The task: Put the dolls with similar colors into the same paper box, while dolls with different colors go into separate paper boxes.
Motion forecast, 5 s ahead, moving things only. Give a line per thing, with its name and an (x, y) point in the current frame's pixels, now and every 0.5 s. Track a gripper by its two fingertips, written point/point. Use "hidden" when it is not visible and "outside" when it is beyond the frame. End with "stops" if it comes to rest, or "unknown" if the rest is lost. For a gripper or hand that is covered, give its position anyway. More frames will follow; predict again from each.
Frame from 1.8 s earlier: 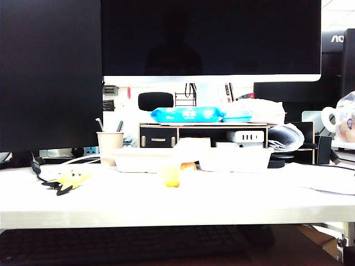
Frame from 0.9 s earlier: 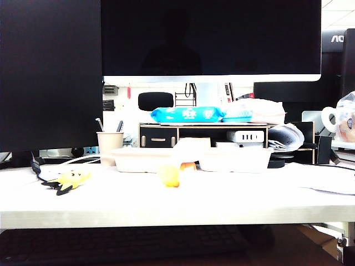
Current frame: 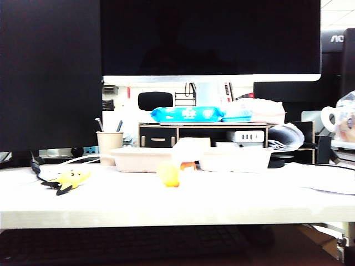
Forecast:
yellow doll with black ears: (69, 181) (69, 181) (69, 181) (69, 181) (67, 181) (67, 181) (66, 181) (64, 181) (64, 170) (80, 142) (119, 131)
robot's right gripper: outside (58, 110)/(69, 115) (61, 134)/(90, 138) (52, 151)/(80, 164) (52, 174)/(81, 185) (55, 174)/(81, 186) (59, 176)/(78, 185) (63, 176)/(73, 181) (64, 174)/(72, 179) (71, 139)/(77, 145) (122, 125)/(127, 130)

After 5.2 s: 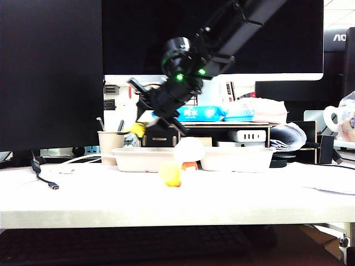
yellow duck doll: (170, 175) (170, 175) (170, 175) (170, 175) (170, 175) (170, 175) (170, 175) (172, 175) (170, 173) (167, 167) (155, 136)
white doll with orange scarf: (189, 160) (189, 160) (189, 160) (189, 160) (189, 160) (189, 160) (189, 160) (195, 161) (210, 187) stops
robot's left gripper: outside outside outside outside (6, 151)/(6, 151) (6, 155)/(6, 155) (6, 155)/(6, 155) (6, 155)/(6, 155) (6, 155)/(6, 155) (6, 155)/(6, 155) outside
robot's right gripper: (134, 124)/(139, 128) (142, 127)/(146, 131) (139, 123)/(145, 130) (146, 121)/(151, 124) (169, 153)/(186, 156) (153, 155)/(187, 159) (158, 172)/(191, 173) (159, 184)/(188, 184) (164, 183)/(180, 183) (165, 182)/(177, 182) (152, 152)/(163, 153)

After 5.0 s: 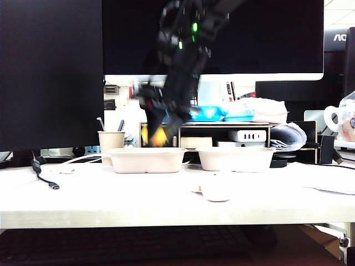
white doll with orange scarf: (210, 187) (210, 187) (210, 187) (210, 187) (210, 187) (210, 187) (210, 187) (210, 187) (211, 187) (213, 187) (219, 189)
robot's left gripper: outside outside outside outside (18, 160)/(18, 160) stops
robot's right gripper: (151, 149)/(162, 150) (149, 128)/(158, 128) (152, 140)/(168, 140) (160, 130)/(171, 130) (178, 132)/(198, 133) (143, 130)/(165, 130) (166, 48)/(190, 53) (206, 72)/(232, 76) (184, 184)/(210, 180) (178, 174)/(204, 171) (199, 182)/(223, 178)

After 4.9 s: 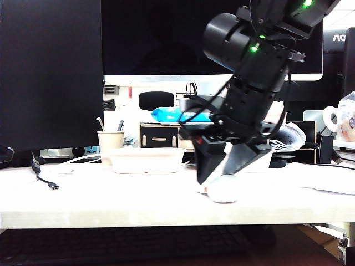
white doll with orange scarf: (219, 188) (218, 189) (221, 191) (218, 184) (201, 156) (211, 122) (233, 120) hidden hidden hidden hidden
robot's left gripper: (18, 157)/(18, 157) (18, 157)/(18, 157) (18, 157)/(18, 157) (18, 157)/(18, 157) (19, 150)/(19, 150) (18, 124)/(18, 124) (13, 86)/(13, 86) (13, 87)/(13, 87) (19, 147)/(19, 147) (17, 157)/(17, 157) (18, 136)/(18, 136)
robot's right gripper: (200, 182)/(224, 178) (197, 188)/(220, 184) (200, 192)/(218, 189) (200, 190)/(213, 188) (186, 167)/(200, 167) (190, 117)/(201, 118) (224, 111)/(234, 113) (213, 129)/(226, 131) (219, 108)/(233, 111) (238, 108)/(254, 111) (240, 139)/(280, 148)

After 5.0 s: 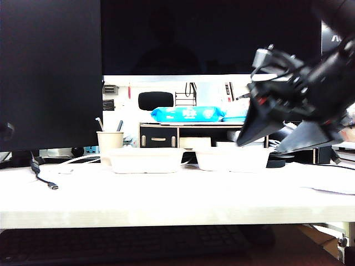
small white figurine: (224, 175) (224, 175) (224, 175) (224, 175) (224, 175) (224, 175) (221, 164) (217, 137) (232, 117) (238, 136) hidden
robot's left gripper: (18, 135)/(18, 135) (17, 128)/(17, 128) (17, 128)/(17, 128) (17, 128)/(17, 128) (17, 128)/(17, 128) (17, 128)/(17, 128) (17, 128)/(17, 128) (17, 130)/(17, 130) (17, 138)/(17, 138) (18, 136)/(18, 136) (12, 120)/(12, 120)
robot's right gripper: (240, 140)/(279, 148) (217, 168)/(253, 175) (212, 169)/(244, 174) (203, 161)/(232, 166) (205, 170)/(233, 174) (209, 172)/(226, 174) (211, 162)/(221, 164) (208, 132)/(216, 134) (225, 111)/(233, 113) (232, 131)/(240, 132) (231, 130)/(247, 132)

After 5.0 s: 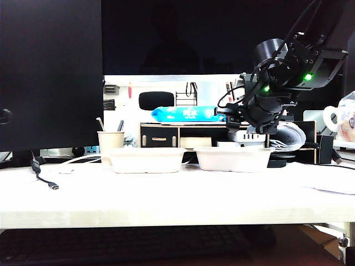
robot's left gripper: (14, 120)/(14, 120) outside outside outside outside stops
robot's right gripper: (231, 130)/(247, 132) (234, 104)/(234, 104) (260, 74)/(260, 74) outside outside outside outside outside outside outside outside

